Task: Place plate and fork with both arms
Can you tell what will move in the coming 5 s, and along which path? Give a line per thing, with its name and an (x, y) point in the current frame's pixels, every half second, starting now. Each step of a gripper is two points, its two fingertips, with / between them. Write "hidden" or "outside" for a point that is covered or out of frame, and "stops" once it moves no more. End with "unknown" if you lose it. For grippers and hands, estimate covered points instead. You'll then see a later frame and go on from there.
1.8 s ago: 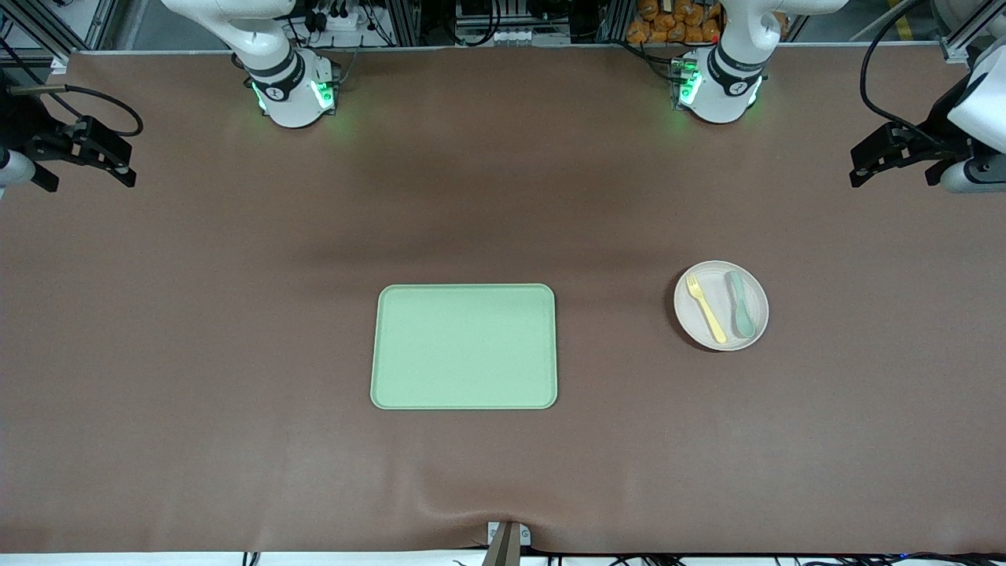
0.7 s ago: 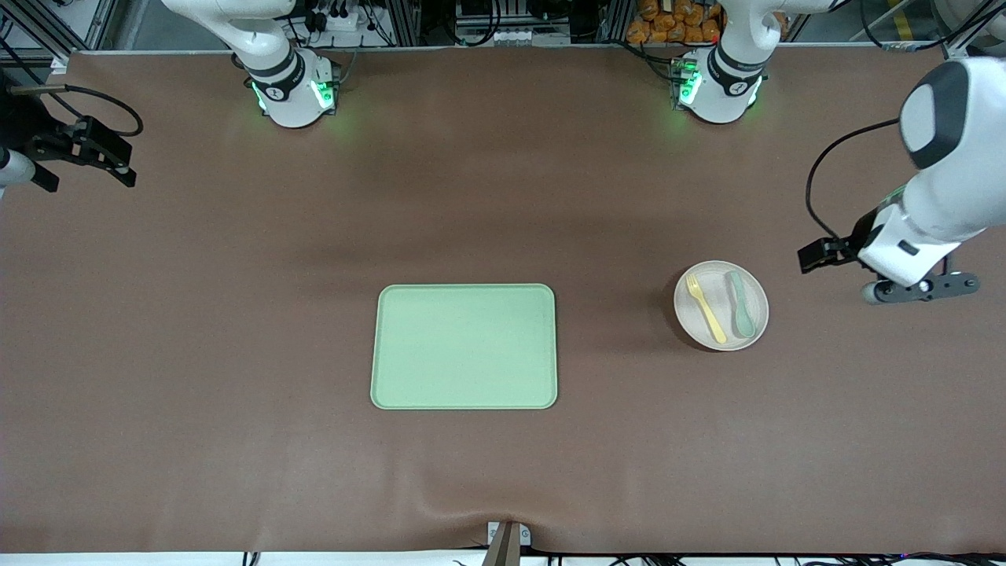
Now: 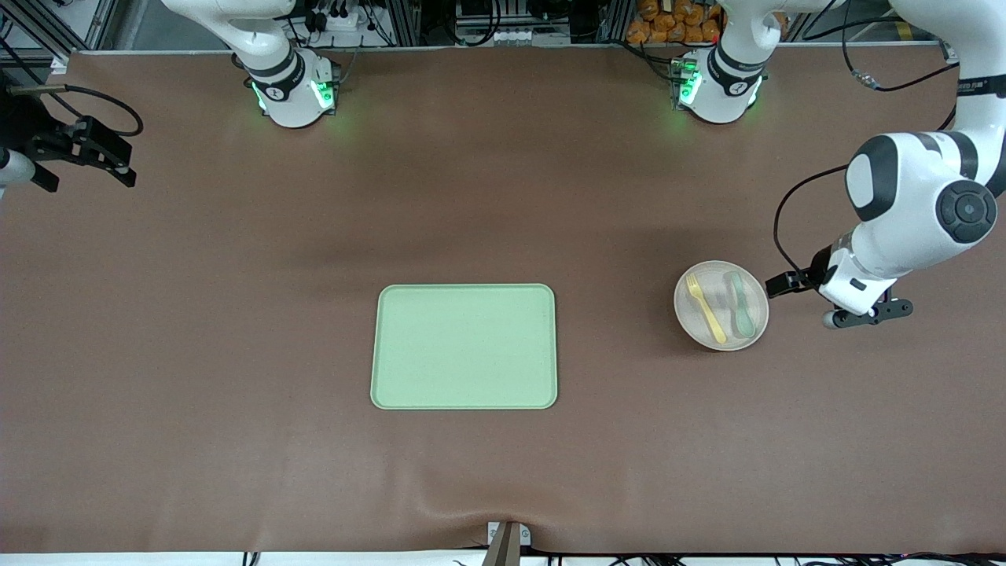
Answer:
round beige plate: (722, 305) (722, 305) (722, 305) (722, 305) (722, 305) (719, 311) (697, 319) (659, 326) (607, 333) (519, 346) (500, 347)
yellow fork: (706, 308) (706, 308) (706, 308) (706, 308) (706, 308) (706, 315) (686, 325) (647, 330) (594, 336) (506, 349) (489, 348)
pale green spoon: (740, 305) (740, 305) (740, 305) (740, 305) (740, 305) (740, 309) (720, 316) (683, 322) (632, 331) (544, 346) (524, 347)
robot's left gripper: (770, 294)/(814, 285) (760, 309)/(797, 297) (762, 309)/(792, 297) (755, 310)/(779, 298) (751, 305)/(772, 295) (753, 302)/(761, 298) (737, 302)/(739, 302) (707, 313)/(708, 312) (650, 322)/(652, 322) (562, 337)/(564, 337) (531, 339)/(532, 339)

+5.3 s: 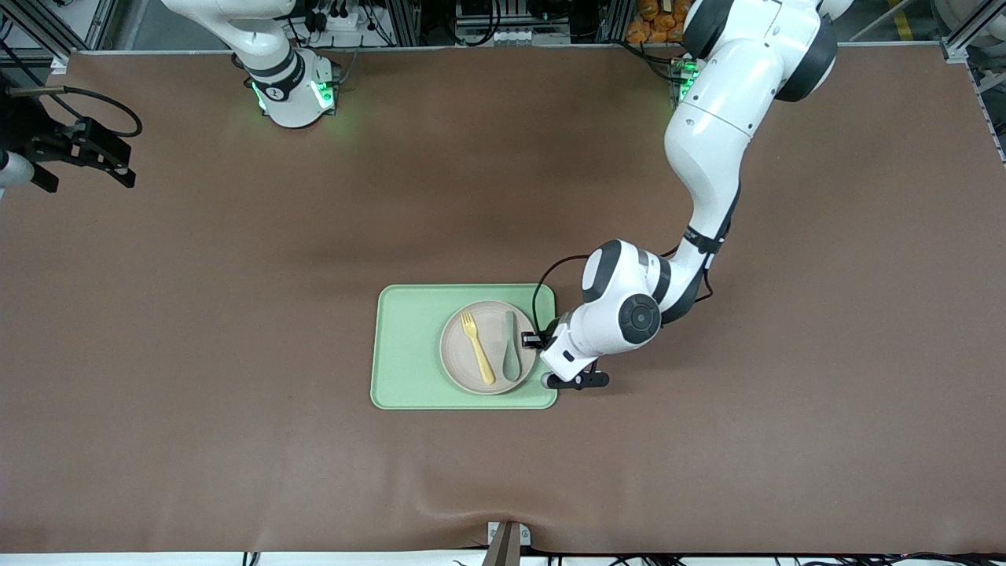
robot's left gripper: (525, 344)/(540, 343) (579, 355)/(622, 352) (815, 326)/(868, 312) (932, 277)/(993, 263) (911, 261)/(971, 248) (907, 249)/(968, 236) (889, 218)/(950, 205) (892, 218)/(953, 205) (897, 218)/(958, 205) (918, 214)/(980, 202) (926, 211)/(989, 200)
robot's right gripper: (59, 186)/(130, 182) (75, 193)/(145, 187) (143, 218)/(208, 205) (171, 244)/(232, 230) (218, 278)/(275, 262) (320, 323)/(373, 312) (387, 363)/(434, 354) (421, 376)/(456, 369) (446, 363)/(476, 357) (450, 359)/(476, 353) (455, 356)/(479, 350)

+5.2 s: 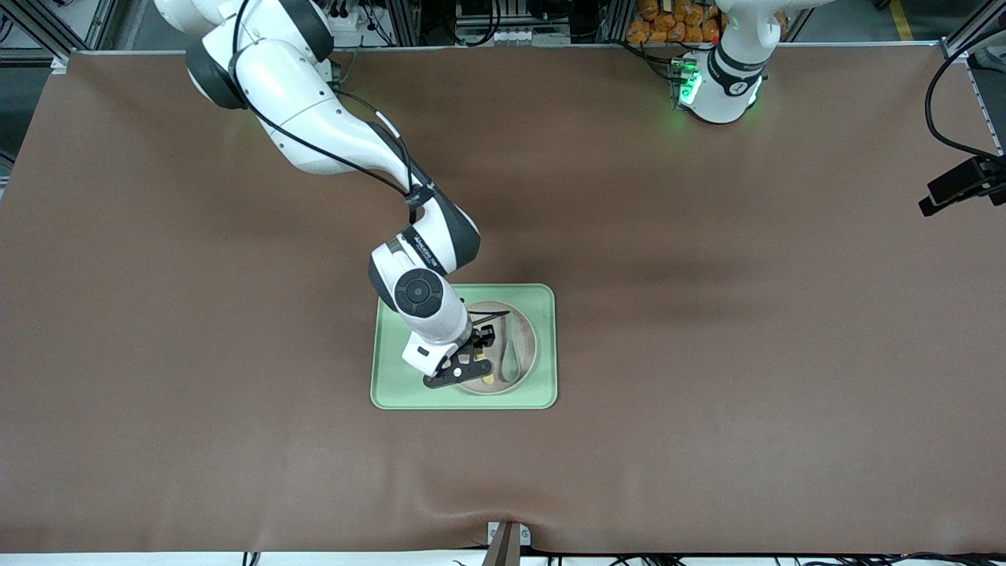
yellow fork: (478, 347) (477, 348) (475, 350) (469, 354) (451, 360) (412, 375) (408, 372) (414, 365) (410, 360) stops
robot's left gripper: (925, 210)/(989, 200) (926, 209)/(990, 199) (924, 206)/(987, 195) (909, 202)/(973, 193) (892, 193)/(958, 187) stops
robot's right gripper: (456, 355)/(479, 349) (464, 351)/(480, 347) (468, 350)/(475, 348) (467, 352)/(471, 351) (458, 359)/(462, 358) (406, 375)/(410, 375) (402, 364)/(406, 364) (408, 360)/(411, 360) (408, 355)/(411, 354) (392, 356)/(417, 353) (373, 362)/(407, 358)

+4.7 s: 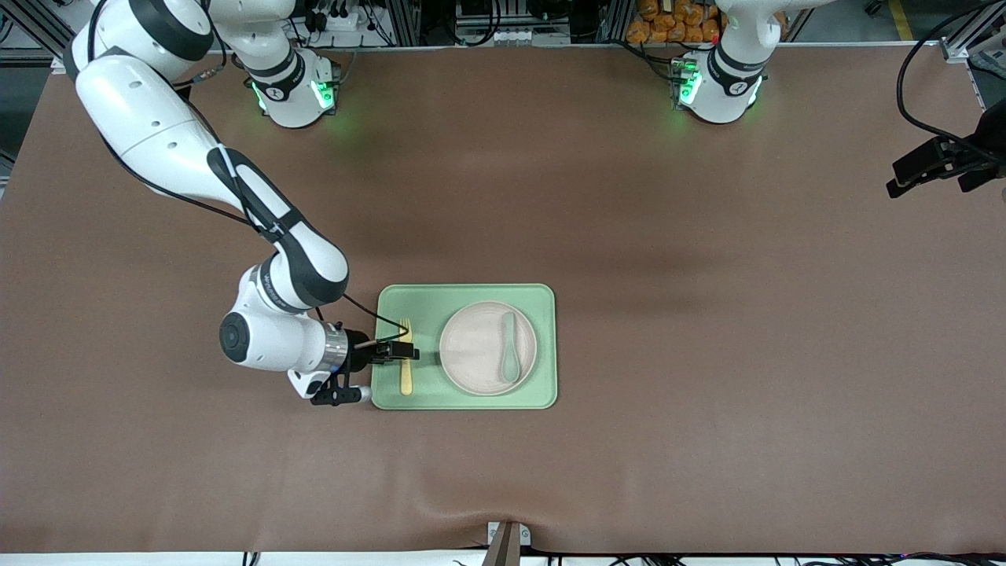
robot's right gripper: (383, 359)/(416, 355) (366, 363)/(400, 359) (308, 349)/(350, 342) (215, 326)/(268, 321) (133, 253)/(195, 249) (72, 199)/(139, 200) (87, 200)/(151, 201) (82, 197)/(146, 199) stops

